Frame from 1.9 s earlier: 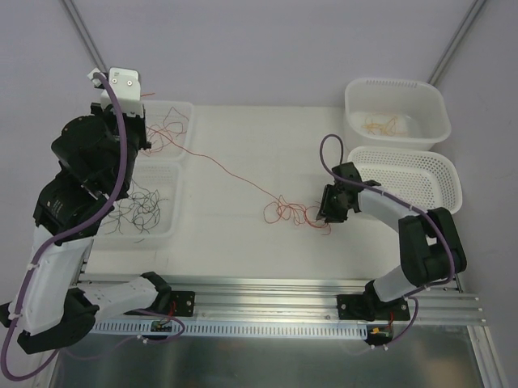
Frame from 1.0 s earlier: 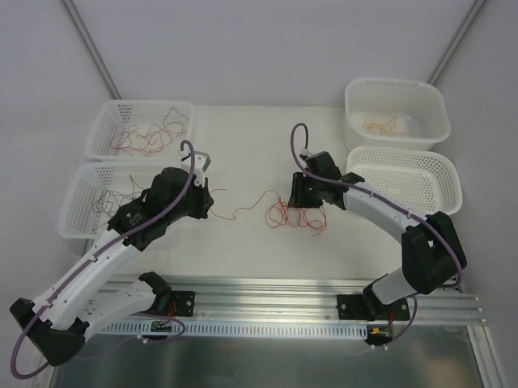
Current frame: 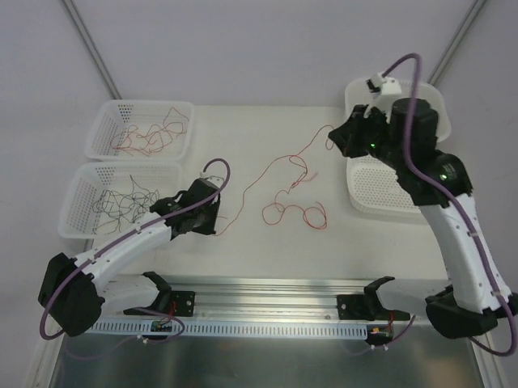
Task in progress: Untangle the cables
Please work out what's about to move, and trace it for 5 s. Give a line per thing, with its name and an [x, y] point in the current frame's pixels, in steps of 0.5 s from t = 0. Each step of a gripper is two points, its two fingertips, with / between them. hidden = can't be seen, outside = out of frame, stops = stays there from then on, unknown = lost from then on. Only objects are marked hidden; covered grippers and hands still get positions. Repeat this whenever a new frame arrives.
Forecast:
thin orange-red cable: [283, 167] [311, 182] [319, 186] [305, 188] [293, 194] [293, 195] [287, 192] [281, 187] [250, 161] [244, 165] [257, 176]
thin orange-red cable: [297, 208] [304, 226] [298, 233] stops
robot's left gripper: [212, 227]/[213, 227] [206, 227]/[207, 227] [205, 205]/[206, 205] [192, 158]/[195, 158] [191, 188]/[215, 188] [238, 197]/[260, 207] [261, 216]/[278, 225] [263, 211]/[264, 211] [234, 131]/[235, 132] [240, 127]/[241, 127] [248, 142]/[248, 143]
robot's right gripper: [330, 135]/[330, 135] [396, 129]/[396, 129] [418, 132]/[418, 132] [413, 155]/[413, 155] [356, 163]/[356, 163] [330, 159]/[330, 159] [335, 161]/[335, 161] [333, 176]/[335, 175] [316, 196]/[336, 192] [292, 204]/[312, 188] [280, 196]/[298, 176]

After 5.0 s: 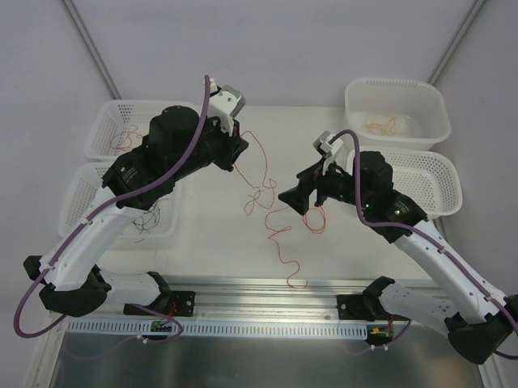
thin orange-red cable: [257, 176] [253, 192] [260, 190] [266, 187] [271, 185] [312, 169] [386, 174] [389, 182] [381, 186] stops
robot's left gripper: [248, 142]/[249, 143] [254, 150]/[255, 150] [258, 150]/[259, 151] [260, 141]/[261, 142] [236, 138]/[254, 146] [215, 143]/[247, 161] [202, 170]/[231, 182] [199, 175]/[226, 186] [196, 172]/[224, 183] [189, 171]/[218, 180] [187, 170]/[216, 179]
robot's right gripper: [279, 195]/[297, 175] [265, 198]/[279, 176] [254, 203]/[264, 182] [247, 201]/[250, 193] [258, 195]/[258, 195] [312, 148]/[312, 148] [405, 135]/[405, 135] [393, 164]/[396, 167] [384, 162]/[406, 180] [299, 230]/[323, 224] [277, 250]/[289, 243]

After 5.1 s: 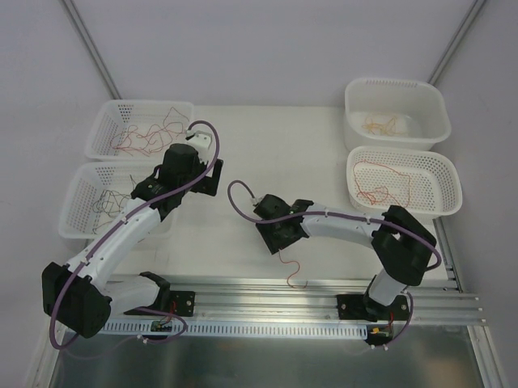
thin orange-red cable: [295, 234] [299, 233] [306, 228] [314, 223] [314, 223] [316, 223] [315, 210] [344, 197] [374, 186] [379, 181] [376, 179]
robot's right gripper: [273, 250]/[284, 243] [283, 241]/[284, 241] [308, 204]/[309, 203] [307, 216]/[312, 215] [291, 220]/[309, 216] [297, 223]/[304, 222] [302, 210]/[302, 210] [371, 148]/[371, 148] [390, 159]/[392, 161] [391, 160]/[411, 183] [431, 183]/[467, 204]

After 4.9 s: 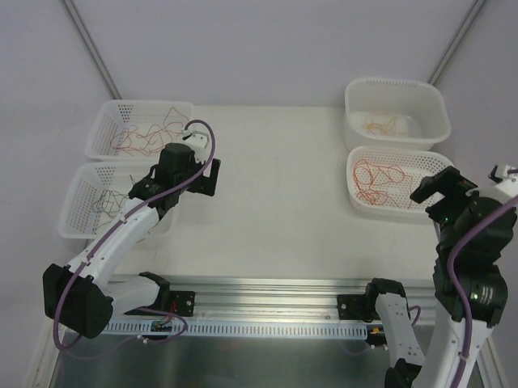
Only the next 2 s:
robot's left gripper: [186, 172]/[215, 180] [161, 187]/[192, 189] [129, 218]/[157, 219] [124, 229]/[153, 227] [122, 231]/[152, 229]
robot's right gripper: [428, 178]/[462, 199] [424, 216]/[466, 228] [421, 241]/[460, 251] [408, 245]/[447, 254] [408, 245]/[447, 254]

